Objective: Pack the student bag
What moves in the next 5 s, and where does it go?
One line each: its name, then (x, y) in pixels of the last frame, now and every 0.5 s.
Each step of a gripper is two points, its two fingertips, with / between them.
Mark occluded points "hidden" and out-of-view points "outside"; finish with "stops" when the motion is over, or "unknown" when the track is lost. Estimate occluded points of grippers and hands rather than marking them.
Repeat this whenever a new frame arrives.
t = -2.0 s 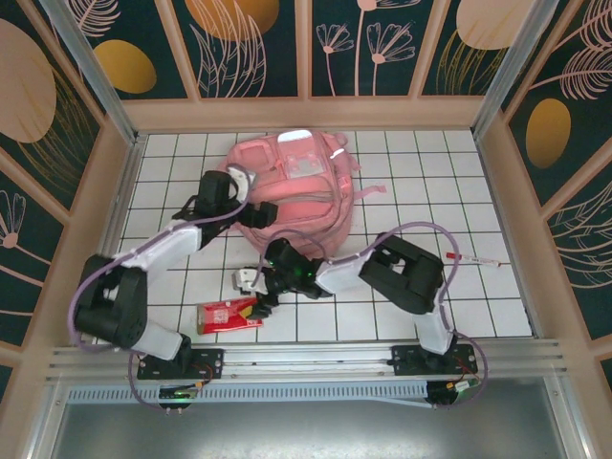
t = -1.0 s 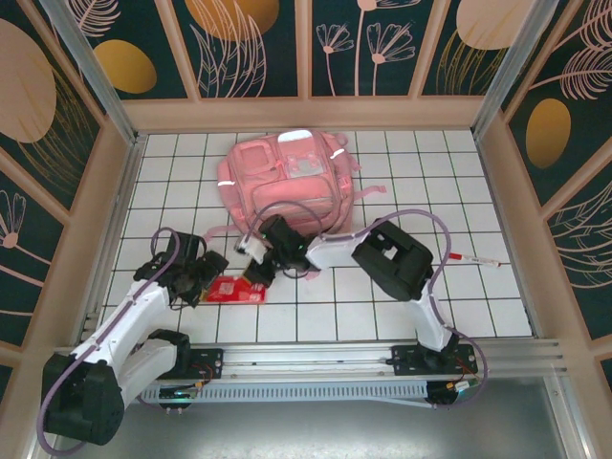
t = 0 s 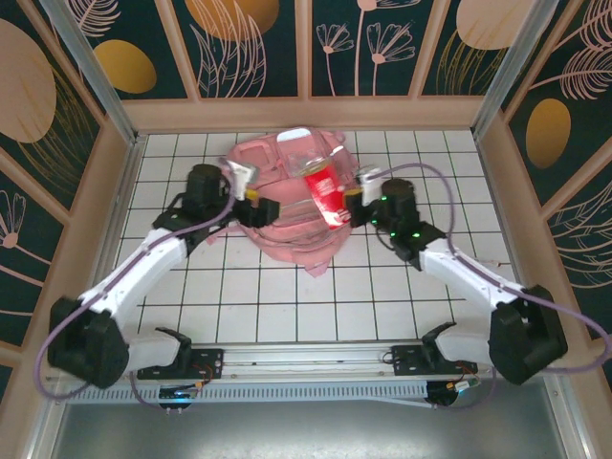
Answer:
pink backpack: (291, 197) (289, 197) (293, 197) (303, 199) (308, 201) stops
red flat packet: (326, 193) (347, 204) (336, 243) (328, 213) (323, 202) (324, 201) (323, 201) (326, 197) (326, 196) (327, 194) hidden
robot's left gripper: (257, 195)/(279, 204) (275, 205)/(283, 218) (288, 191)/(288, 191) (301, 201)/(302, 201) (308, 200)/(308, 200) (309, 200)/(309, 200) (311, 200)/(311, 200) (315, 199)/(315, 199) (314, 196)/(314, 196) (318, 207)/(328, 214) (295, 166)/(311, 177)
robot's right gripper: (345, 196)/(345, 196) (381, 196)/(381, 196) (352, 239)/(352, 239) (343, 217)/(343, 217) (320, 203)/(325, 213) (337, 210)/(342, 220) (318, 217)/(318, 217) (329, 209)/(329, 209) (323, 201)/(330, 214) (370, 202)/(381, 214) (362, 201)/(374, 211)

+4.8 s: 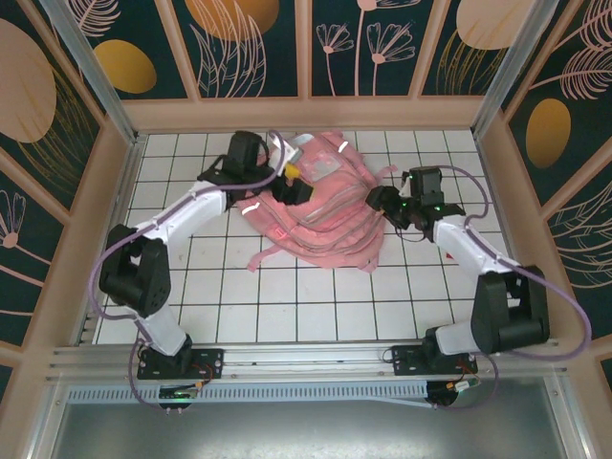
pink backpack: (311, 201) (311, 201) (311, 201) (311, 201) (313, 203) (314, 206) (311, 206) (305, 209) (295, 210) stops
red flat packet: hidden hidden hidden (327, 199) (328, 202) (322, 201) (321, 199) (315, 200) hidden hidden hidden
white marker with red cap: (473, 259) (473, 259) (473, 259) (473, 259) (470, 259) (414, 230) (339, 200) (318, 188) hidden hidden hidden
robot's left gripper: (299, 175)/(314, 190) (294, 183)/(310, 193) (323, 196)/(339, 222) (318, 207)/(329, 221) (325, 201)/(326, 202) (313, 191)/(313, 191) (317, 188)/(318, 188) (294, 187)/(295, 187) (277, 217)/(278, 218) (324, 200)/(335, 205) (288, 217)/(294, 245)
robot's right gripper: (368, 200)/(381, 211) (361, 204)/(374, 214) (449, 228)/(460, 249) (472, 252)/(479, 274) (474, 264)/(474, 265) (413, 222)/(413, 222) (334, 194)/(335, 199) (349, 185)/(356, 200) (317, 213)/(324, 219) (341, 177)/(345, 182) (365, 195)/(374, 200)

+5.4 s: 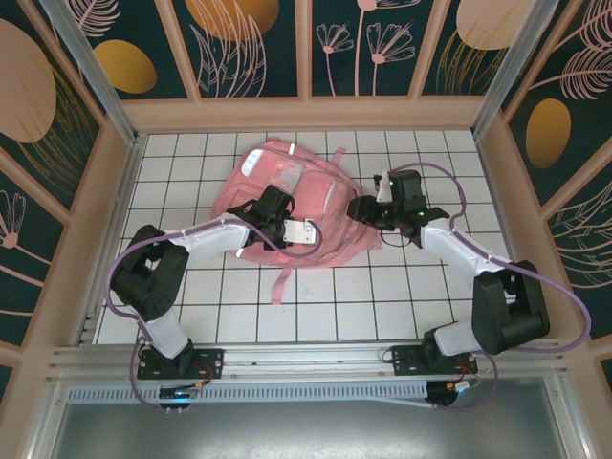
pink backpack: (294, 207) (293, 204) (285, 204) (282, 202) (281, 204) (282, 206) (282, 208) (283, 209) (277, 212) (270, 216) (268, 217)
robot's left gripper: (291, 229)/(290, 237) (286, 220)/(286, 220) (291, 204)/(291, 204) (298, 197)/(298, 197) (304, 202)/(304, 202) (307, 208)/(307, 208) (308, 209)/(308, 209) (307, 212)/(307, 212) (295, 218)/(295, 218) (275, 227)/(275, 227) (278, 227)/(278, 227)
robot's right gripper: (348, 210)/(357, 214) (344, 226)/(354, 231) (344, 220)/(355, 223) (322, 222)/(335, 220) (316, 213)/(329, 209) (312, 201)/(322, 202) (317, 201)/(322, 203) (323, 205)/(324, 205) (341, 208)/(341, 208) (337, 223)/(349, 219) (315, 238)/(328, 227)

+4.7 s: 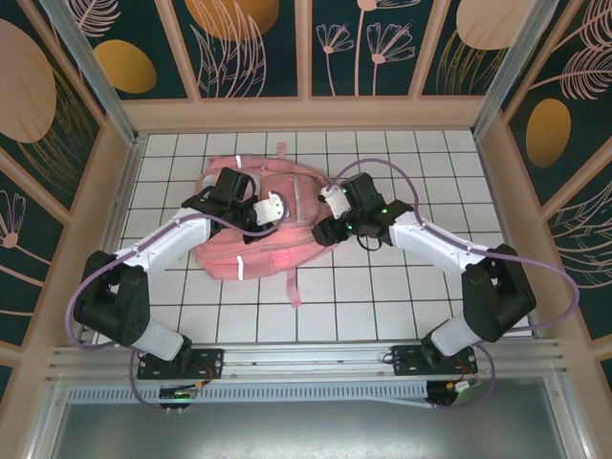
pink backpack: (268, 217) (268, 217) (277, 214) (305, 199) (322, 209) (318, 210) (311, 208) (304, 207) (299, 206) (300, 206) (304, 202)
robot's left gripper: (277, 225)/(277, 225) (278, 228)/(278, 228) (279, 225)/(279, 225) (250, 178)/(273, 189) (261, 221)/(285, 210) (280, 221)/(280, 221) (265, 215)/(265, 215) (241, 185)/(261, 181) (226, 222)/(247, 212) (233, 218)/(233, 218) (234, 212)/(234, 212)
robot's right gripper: (316, 233)/(330, 224) (313, 234)/(319, 229) (326, 230)/(326, 230) (308, 232)/(308, 232) (291, 242)/(291, 242) (288, 244)/(288, 244) (319, 250)/(319, 250) (305, 247)/(305, 247) (269, 249)/(269, 249) (272, 251)/(272, 251) (299, 250)/(299, 250)

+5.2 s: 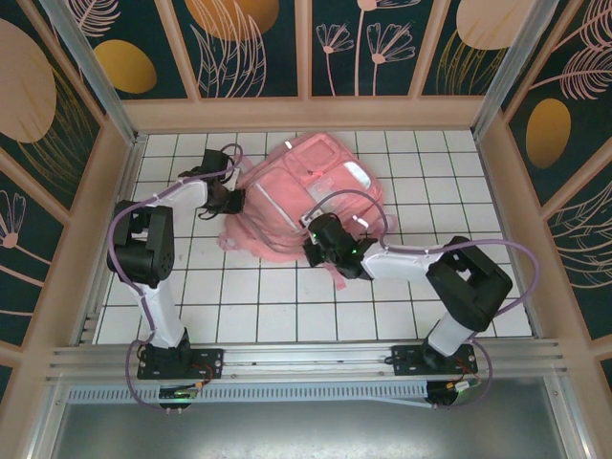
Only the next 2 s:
pink backpack: (306, 199) (316, 187) (307, 187) stops
robot's left gripper: (236, 208)/(236, 208) (244, 208)/(244, 208) (201, 188)/(232, 188) (180, 225)/(213, 224) (166, 212)/(201, 209)
robot's right gripper: (312, 240)/(312, 240) (337, 226)/(337, 226) (371, 203)/(406, 206) (415, 223)/(447, 229) (414, 206)/(446, 211)

